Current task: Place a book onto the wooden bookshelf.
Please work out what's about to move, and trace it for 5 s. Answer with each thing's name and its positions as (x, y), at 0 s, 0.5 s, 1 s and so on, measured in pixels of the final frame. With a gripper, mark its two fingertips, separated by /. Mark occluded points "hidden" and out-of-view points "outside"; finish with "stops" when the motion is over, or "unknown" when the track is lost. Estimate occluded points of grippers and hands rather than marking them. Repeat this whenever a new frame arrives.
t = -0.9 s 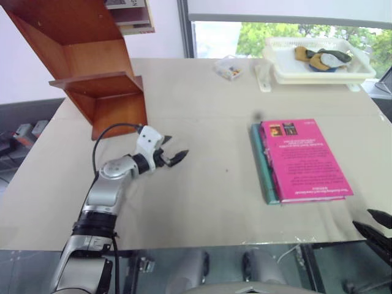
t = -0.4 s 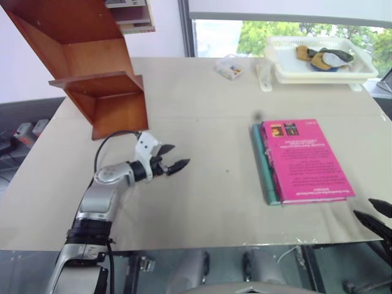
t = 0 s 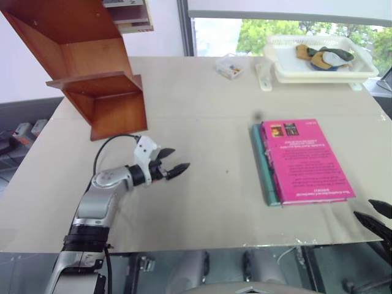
pink hardcover book: (304, 161) (304, 161) (304, 161) (304, 161) (294, 161) (283, 162) (281, 161) (280, 160) (284, 161) (287, 162) (277, 153)
left gripper: (176, 149)/(190, 163) (176, 148)/(191, 161) (180, 138)/(190, 160) (190, 140)/(193, 169) (192, 142)/(195, 171) (195, 141)/(199, 169) (206, 144)/(212, 160) (212, 153)/(219, 154) (237, 159)/(243, 154) (262, 165)/(268, 153) (255, 157)/(260, 150)
right gripper: (368, 200)/(353, 211) (373, 198)/(355, 209) (382, 173)/(359, 182) (363, 150)/(340, 159) (342, 142)/(323, 154) (326, 142)/(313, 156) (338, 147)/(320, 160) (353, 160)/(334, 175) (355, 178)/(337, 197) (356, 196)/(340, 219) (355, 196)/(341, 222)

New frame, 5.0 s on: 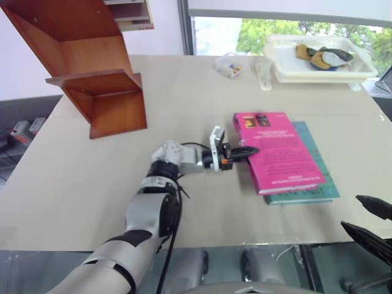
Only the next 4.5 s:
pink hardcover book: (277, 153) (270, 88) (244, 31) (182, 22) (115, 32) (77, 39) (72, 42) (85, 60) stops
left gripper: (255, 157)/(260, 150) (247, 105)/(254, 110) (218, 34)/(216, 48) (159, 16)/(156, 35) (103, 23)/(99, 43) (69, 29)/(64, 46) (68, 29)/(62, 47) (64, 22)/(60, 63) (66, 23)/(67, 65) (116, 68)/(124, 110)
right gripper: (355, 196)/(341, 222) (356, 170)/(343, 197) (344, 156)/(335, 182) (339, 151)/(332, 177) (344, 130)/(342, 156) (347, 108)/(358, 135) (341, 108)/(353, 135) (351, 103)/(357, 128) (352, 105)/(358, 130) (352, 109)/(356, 132)

